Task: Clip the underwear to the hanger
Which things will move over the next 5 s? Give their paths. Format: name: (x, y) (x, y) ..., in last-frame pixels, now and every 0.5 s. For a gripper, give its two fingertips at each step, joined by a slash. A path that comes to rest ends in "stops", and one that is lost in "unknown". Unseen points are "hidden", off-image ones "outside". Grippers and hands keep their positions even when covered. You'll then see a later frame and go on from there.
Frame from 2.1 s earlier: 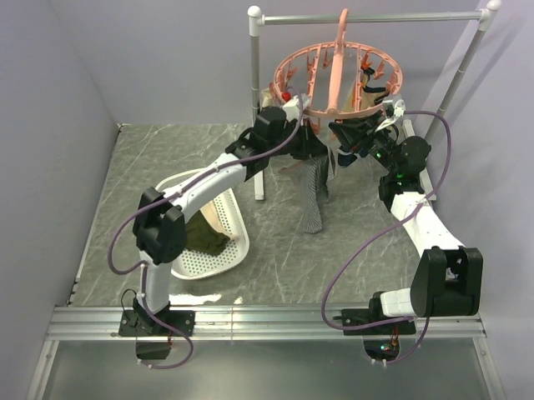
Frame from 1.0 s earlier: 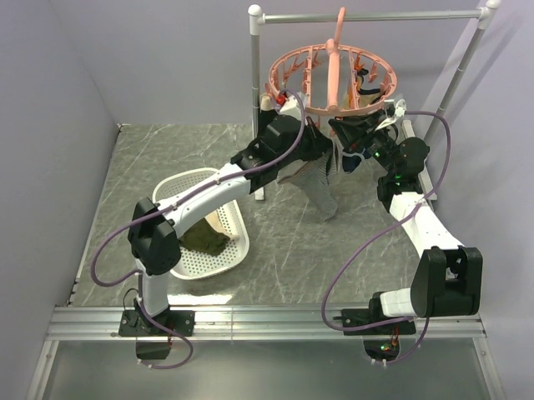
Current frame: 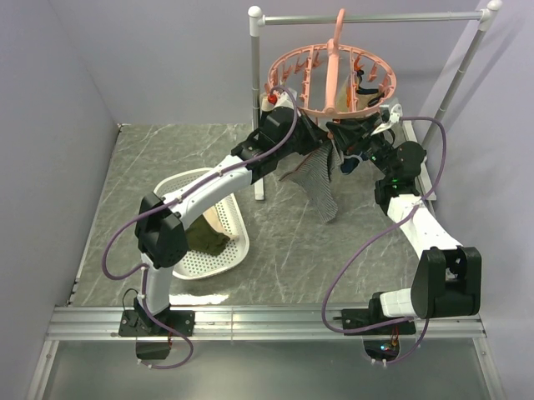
robot's left gripper: (330, 137)/(330, 137) (331, 142)/(331, 142) (332, 141)/(332, 141) (330, 144)/(330, 144) (329, 141)/(329, 141) (326, 143)/(326, 143) (327, 141)/(327, 141) (327, 140)/(327, 140) (326, 142)/(327, 142) (311, 153)/(322, 156) (261, 146)/(274, 152)
robot's right gripper: (327, 122)/(332, 119) (326, 125)/(331, 121) (326, 125)/(331, 121) (327, 124)/(332, 120) (327, 125)/(331, 121) (326, 127)/(331, 123) (327, 126)/(331, 122) (324, 131)/(335, 120) (336, 130)/(350, 120) (343, 129)/(359, 121) (347, 119)/(364, 114)

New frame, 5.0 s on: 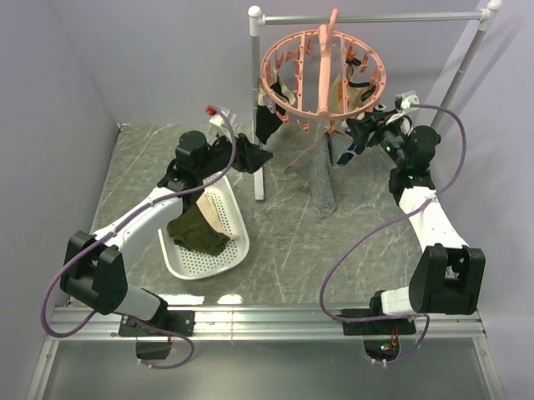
grey striped underwear: (323, 168) (325, 168) (331, 163) (327, 167) (326, 171) (328, 173) (331, 172) stops
robot's left gripper: (259, 147)/(272, 154) (264, 129)/(276, 137) (278, 111)/(287, 115) (287, 112)/(287, 112) (292, 116)/(292, 116) (298, 119)/(298, 119) stops
robot's right gripper: (348, 118)/(365, 113) (355, 110)/(373, 105) (359, 106)/(376, 101) (365, 101)/(382, 92) (336, 117)/(343, 110) (310, 130)/(315, 124) (302, 134)/(308, 126) (303, 138)/(314, 127) (308, 140)/(317, 130) (301, 141)/(310, 133) (298, 136)/(307, 128)

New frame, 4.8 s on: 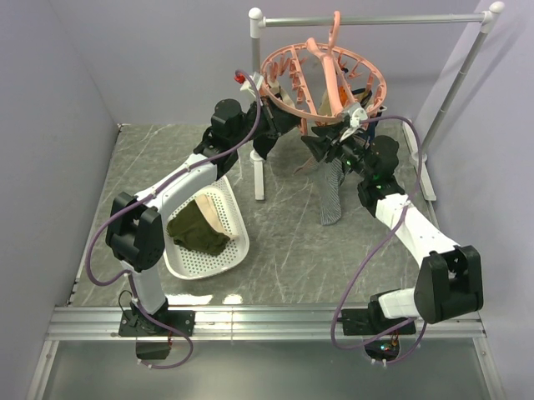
robot's left gripper: (302, 119)/(302, 119) (302, 121)/(302, 121) (295, 123)/(301, 122) (289, 122)/(300, 122) (297, 115)/(308, 116) (298, 122)/(309, 123) (301, 121)/(310, 122) (301, 119)/(311, 118) stops
robot's right gripper: (301, 136)/(311, 128) (297, 135)/(305, 129) (301, 129)/(303, 127) (301, 129)/(303, 127) (302, 129)/(304, 127) (301, 129)/(304, 126) (301, 128)/(304, 126) (302, 126)/(305, 124) (303, 130)/(305, 127) (301, 132)/(308, 126) (300, 150)/(307, 137)

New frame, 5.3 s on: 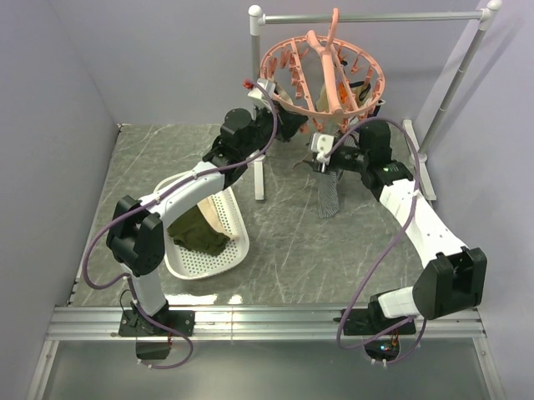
grey striped underwear: (331, 168) (332, 168) (333, 168) (333, 168) (329, 169) (325, 171) (325, 171) (331, 169) (336, 166) (341, 164) (340, 164)
robot's right gripper: (303, 160)/(306, 145) (302, 180)/(300, 161) (303, 171)/(298, 152) (307, 170)/(300, 151) (310, 167)/(301, 144) (309, 164)/(304, 150) (307, 162)/(307, 162) (311, 177)/(305, 159) (315, 176)/(309, 157) (309, 178)/(300, 159) (310, 162)/(309, 160)

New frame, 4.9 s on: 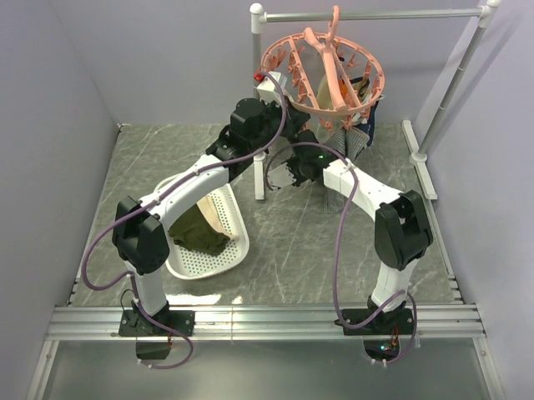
grey striped underwear: (342, 164) (337, 165) (333, 168) (329, 167) (320, 170) (320, 168) (318, 168) (317, 167) (318, 166) stops
robot's left gripper: (308, 115)/(308, 115) (312, 118)/(312, 118) (310, 117)/(311, 117) (312, 119)/(312, 119) (310, 123)/(311, 124) (312, 122)/(313, 122) (313, 123)/(313, 123) (314, 123)/(314, 124) (314, 124)/(314, 125) (313, 126)/(313, 126) (311, 124)/(315, 129)
robot's right gripper: (310, 164)/(307, 158) (314, 167)/(314, 167) (318, 165)/(318, 165) (316, 151)/(316, 151) (315, 147)/(315, 147) (314, 147)/(314, 147) (313, 146)/(313, 146) (314, 143)/(314, 143) (315, 140)/(315, 140) stops

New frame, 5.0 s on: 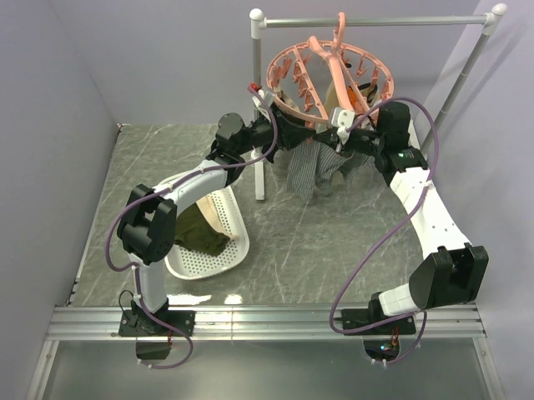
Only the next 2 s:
grey striped underwear: (321, 163) (318, 165) (319, 160) (326, 151) (329, 160)
robot's left gripper: (310, 124)/(315, 131) (301, 120)/(314, 134) (268, 135)/(284, 146) (220, 144)/(242, 148) (184, 172)/(211, 173)
robot's right gripper: (314, 137)/(314, 137) (314, 134)/(314, 134) (314, 149)/(319, 133) (330, 172)/(342, 147) (350, 196)/(371, 184)

